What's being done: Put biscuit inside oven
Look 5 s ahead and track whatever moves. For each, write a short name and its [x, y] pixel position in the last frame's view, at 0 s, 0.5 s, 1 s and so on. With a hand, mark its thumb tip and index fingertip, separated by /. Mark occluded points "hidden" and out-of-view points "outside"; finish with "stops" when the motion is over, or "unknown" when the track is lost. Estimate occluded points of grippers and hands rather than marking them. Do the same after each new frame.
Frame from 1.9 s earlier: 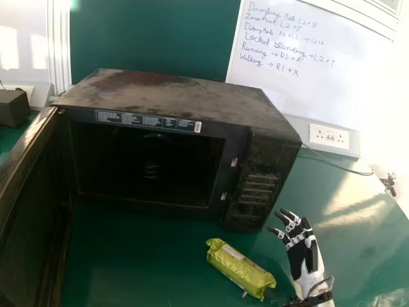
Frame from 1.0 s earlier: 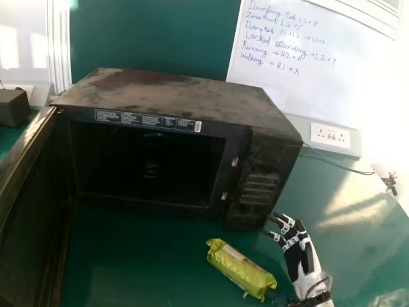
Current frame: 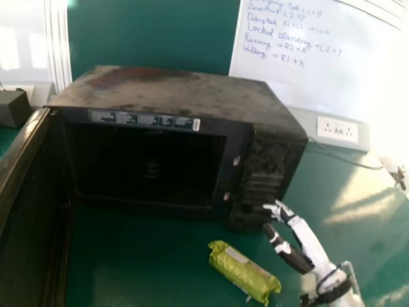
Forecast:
right robot hand: [265, 226]/[254, 206] [256, 243]/[250, 223] [248, 257]/[247, 233] [243, 269]/[247, 233] [238, 281]/[247, 232] [234, 286]/[245, 235] [230, 287]/[241, 240] [225, 286]/[238, 243] [222, 284]/[237, 242] [225, 276]/[241, 246] [228, 271]/[245, 252]

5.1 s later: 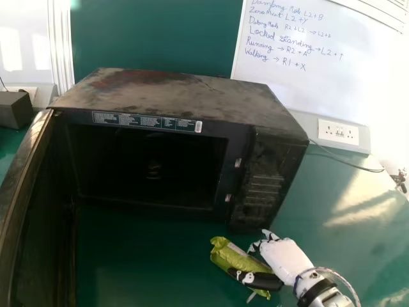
green biscuit packet: [242, 267] [242, 262] [241, 259] [236, 262] [224, 264] [211, 257] [197, 244] [181, 229] [167, 215] [157, 203] [150, 194]
right robot hand: [228, 271]/[246, 253] [233, 260]/[249, 251] [234, 257]/[249, 250] [231, 259]/[245, 251] [220, 257]/[232, 248] [210, 249]/[220, 240] [197, 236]/[206, 227] [180, 220]/[190, 212] [166, 206]/[177, 200] [154, 194]/[168, 190] [146, 185]/[162, 184]

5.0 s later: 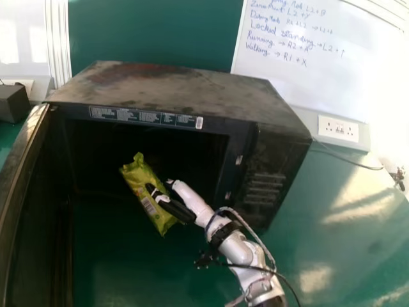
green biscuit packet: [150, 194] [145, 185] [144, 170] [148, 164] [153, 166] [156, 167] [156, 170] [155, 172] [156, 172] [157, 172] [160, 171]
right robot hand: [146, 185]/[162, 184] [141, 177]/[157, 177] [140, 161]/[157, 162] [141, 155]/[158, 157] [146, 157]/[164, 158] [149, 159]/[166, 159] [148, 163]/[165, 161] [148, 166]/[165, 162] [148, 165]/[165, 162] [150, 164]/[167, 162] [153, 163]/[170, 162]

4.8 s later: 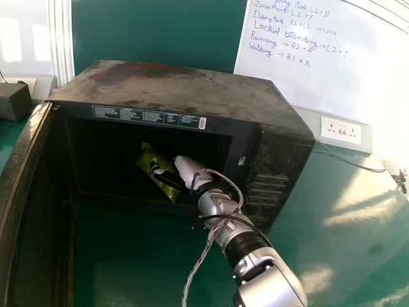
green biscuit packet: [159, 172] [162, 171] [164, 169] [157, 179] [158, 179] [158, 179] [160, 178] [159, 178] [158, 180] stops
right robot hand: [151, 164]/[169, 162] [154, 162]/[172, 161] [157, 161]/[174, 161] [149, 165]/[170, 162] [145, 164]/[166, 157] [142, 166]/[162, 154] [146, 175]/[158, 161] [155, 191]/[162, 167] [180, 203]/[182, 175] [207, 214]/[202, 185] [246, 218]/[228, 199]

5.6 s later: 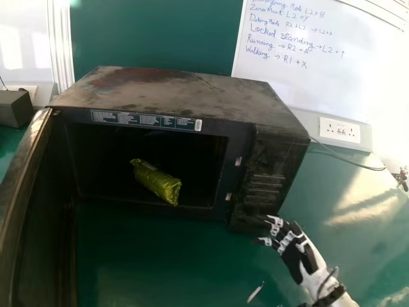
black microwave oven door: [36, 223] [43, 226] [51, 229] [62, 231] [67, 232] [69, 232] [72, 231] [83, 229] [99, 224] [112, 218] [123, 210]
left robot hand: outside outside outside [3, 306]/[20, 262] [13, 306]/[29, 261] [27, 306]/[43, 258] [39, 306]/[55, 255] [56, 306]/[72, 250] [73, 306]/[87, 243] [86, 306]/[99, 234] [100, 305]/[113, 225]
right robot hand: [293, 223]/[258, 216] [311, 220]/[277, 220] [323, 217]/[290, 221] [326, 214]/[296, 216] [327, 212]/[297, 214] [326, 213]/[297, 214] [326, 214]/[298, 214] [325, 215]/[298, 214] stops

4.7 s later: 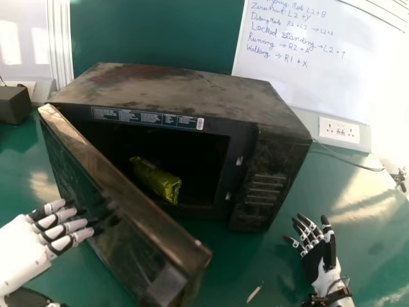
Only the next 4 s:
black microwave oven door: [116, 216] [128, 207] [135, 200] [138, 194] [145, 180] [147, 172] [148, 170] [150, 168] [151, 166]
left robot hand: [91, 306]/[104, 230] [105, 304]/[120, 221] [100, 304]/[121, 225] [104, 289]/[128, 211] [121, 273]/[147, 198] [133, 260]/[160, 188] [143, 248]/[169, 180] [154, 237]/[179, 171] [160, 230]/[185, 166]
right robot hand: [323, 216]/[297, 214] [322, 216]/[299, 214] [323, 216]/[300, 212] [324, 215]/[300, 212] [324, 215]/[300, 212] [323, 216]/[300, 212] [322, 219]/[302, 212] [320, 222]/[303, 212] [319, 224]/[304, 212]

